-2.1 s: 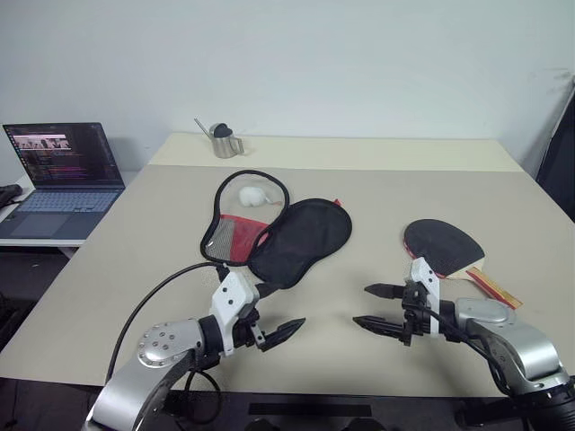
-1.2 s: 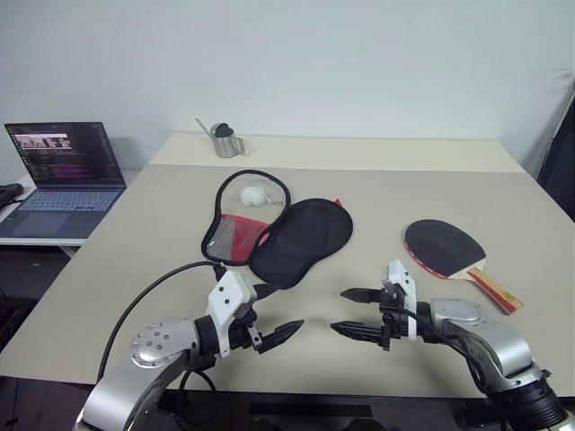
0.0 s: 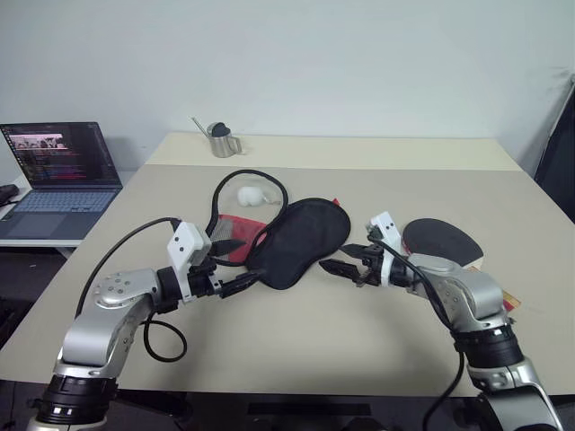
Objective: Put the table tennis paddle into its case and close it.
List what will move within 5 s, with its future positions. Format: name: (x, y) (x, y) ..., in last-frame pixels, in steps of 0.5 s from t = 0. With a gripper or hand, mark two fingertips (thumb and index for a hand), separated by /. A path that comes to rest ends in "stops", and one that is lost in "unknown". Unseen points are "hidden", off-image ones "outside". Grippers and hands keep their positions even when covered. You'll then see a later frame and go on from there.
red and black paddle case: (274, 230) (272, 230) (270, 229) (271, 229) (290, 228) (323, 225) (334, 225) stops
white plush zipper charm: (252, 196) (249, 196) (244, 196) (242, 196) (252, 196) (279, 196) (287, 196) (291, 195) (292, 195) (290, 196) (288, 197)
left gripper: (246, 242)/(266, 271) (239, 238)/(258, 266) (235, 236)/(254, 263) (234, 234)/(252, 262) (250, 236)/(266, 265) (270, 235)/(286, 266) (277, 236)/(293, 269) (281, 238)/(296, 271) (293, 238)/(306, 273) (309, 236)/(322, 276) (315, 235)/(327, 275)
right gripper: (339, 248)/(318, 262) (323, 245)/(305, 258) (307, 245)/(293, 257) (300, 245)/(291, 255) (333, 246)/(327, 252) (376, 242)/(370, 249) (389, 238)/(383, 244) (410, 219)/(395, 225) (447, 227)/(424, 236) (485, 260)/(459, 274) (483, 266)/(461, 277)

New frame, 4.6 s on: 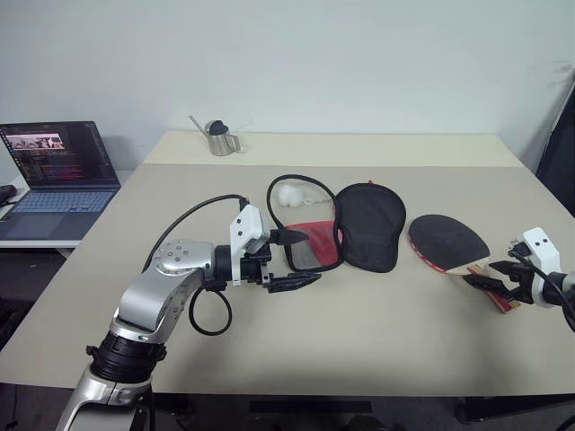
table tennis paddle: (456, 252) (451, 252) (446, 252) (446, 235) (424, 207) (377, 201) (369, 209) (367, 213) (367, 216) stops
left gripper: (309, 236)/(322, 276) (316, 235)/(328, 275) (323, 233)/(334, 275) (307, 233)/(320, 273) (289, 232)/(304, 269) (285, 230)/(300, 268) (284, 231)/(300, 268) (284, 232)/(300, 268) (284, 232)/(300, 269) (274, 232)/(292, 264) (247, 227)/(270, 251)
right gripper: (488, 264)/(462, 277) (482, 267)/(461, 277) (476, 270)/(460, 277) (471, 256)/(459, 262) (440, 229)/(430, 233) (386, 223)/(378, 226) (375, 228)/(366, 232) (374, 232)/(363, 236) (374, 234)/(360, 238) (377, 223)/(354, 230) (386, 203)/(360, 217)

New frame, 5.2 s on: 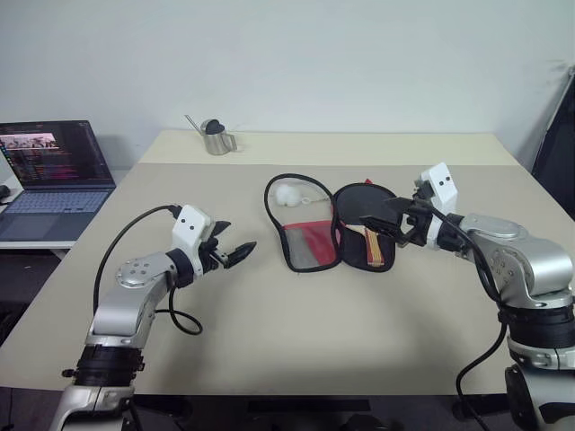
red and black paddle case: (335, 224) (337, 224) (340, 223) (354, 224) (369, 224) (371, 224) (371, 224) (365, 224) (357, 232) (348, 247) (339, 261)
table tennis paddle: (367, 219) (370, 219) (372, 219) (372, 219) (372, 219) (372, 219) (372, 219) (365, 219) (358, 227) (348, 241) (338, 255)
left gripper: (231, 223)/(257, 242) (255, 227)/(276, 240) (279, 229)/(294, 238) (308, 216)/(325, 232) (338, 204)/(357, 227) (310, 211)/(329, 236) (296, 212)/(317, 236) (293, 210)/(314, 234) (287, 224)/(305, 251) (279, 248)/(293, 280) (270, 273)/(281, 309)
right gripper: (385, 201)/(359, 218) (403, 216)/(380, 236) (420, 227)/(400, 251) (434, 223)/(412, 245) (449, 219)/(424, 239) (430, 216)/(403, 231) (410, 218)/(385, 233) (394, 223)/(373, 234) (381, 237)/(365, 244) (366, 255)/(355, 261) (352, 273)/(346, 277)

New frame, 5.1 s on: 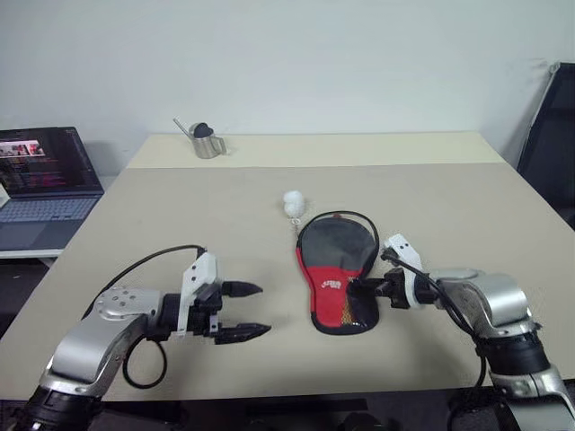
red and black paddle case: (340, 272) (349, 307) (354, 316) stops
table tennis paddle: (339, 265) (348, 297) (351, 305) (360, 306) stops
white plush zipper charm: (294, 204) (300, 224) (303, 232) (310, 232) (305, 231) (305, 231) (305, 231) (306, 231) stops
left gripper: (263, 289)/(271, 328) (267, 312)/(270, 357) (267, 309)/(270, 354) (269, 310)/(272, 355) (270, 304)/(278, 346) (256, 252)/(276, 282) (275, 220)/(296, 238) (296, 220)/(315, 237) (303, 227)/(318, 242) (305, 229)/(317, 239) (308, 231)/(316, 239)
right gripper: (353, 282)/(347, 287) (366, 319)/(359, 325) (373, 328)/(366, 333) (392, 329)/(376, 339) (385, 274)/(367, 296) (347, 261)/(327, 288) (346, 267)/(326, 292) (343, 269)/(321, 293) (345, 270)/(322, 294) stops

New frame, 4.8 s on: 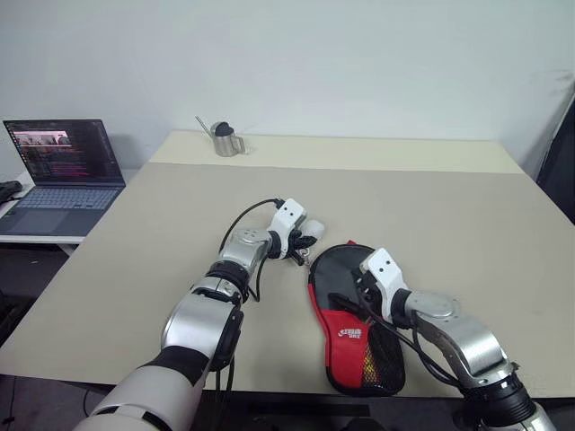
white plush zipper charm: (310, 233) (312, 231) (327, 225) (348, 225) (371, 235) (374, 248) (370, 251) (364, 251) (364, 250) (367, 249) (369, 249)
white VR controller: hidden hidden (2, 207) (54, 186) (77, 217) (50, 238) hidden hidden hidden hidden hidden
left gripper: (307, 231)/(317, 239) (309, 231)/(315, 239) (325, 224)/(330, 232) (347, 224)/(350, 231) (371, 234)/(371, 241) (374, 245)/(373, 253) (370, 245)/(368, 253) (366, 239)/(358, 256) (361, 228)/(354, 257) (335, 218)/(334, 254) (320, 233)/(326, 272)
right gripper: (349, 271)/(327, 295) (347, 274)/(325, 297) (352, 286)/(329, 309) (356, 299)/(332, 320) (357, 305)/(332, 325) (355, 304)/(330, 325) (347, 296)/(323, 317) (342, 290)/(319, 311) (340, 283)/(318, 305) (349, 279)/(327, 301) (377, 266)/(357, 289)
human hand: outside outside (1, 197)/(13, 203) (53, 173)/(80, 182) (77, 210)/(107, 211) (54, 232)/(95, 224) outside outside outside outside outside

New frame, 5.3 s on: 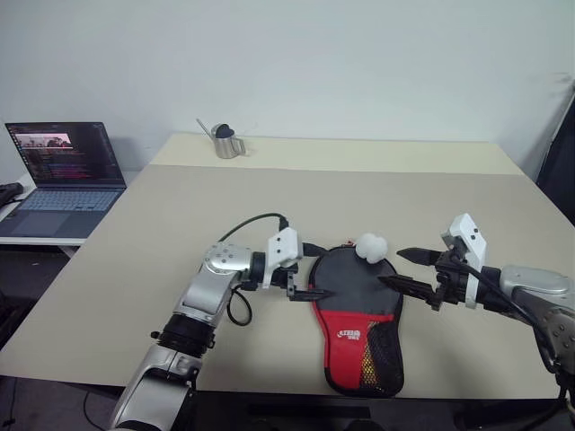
white plush zipper charm: (369, 249) (369, 249) (369, 249) (369, 249) (370, 248) (367, 247) (387, 254) (407, 260) (428, 289) (444, 337) (455, 361)
left gripper: (329, 252)/(335, 293) (346, 259)/(353, 295) (359, 278)/(365, 321) (364, 280)/(371, 322) (363, 281)/(371, 322) (365, 277)/(372, 318) (366, 280)/(372, 320) (366, 282)/(371, 323) stops
right gripper: (396, 252)/(377, 277) (409, 236)/(389, 260) (402, 231)/(382, 254) (384, 217)/(362, 236) (370, 232)/(350, 246) (369, 236)/(355, 243) (387, 243)/(374, 250) (404, 250)/(393, 257) (422, 278)/(413, 286) (435, 323)/(427, 336) (446, 346)/(437, 359)

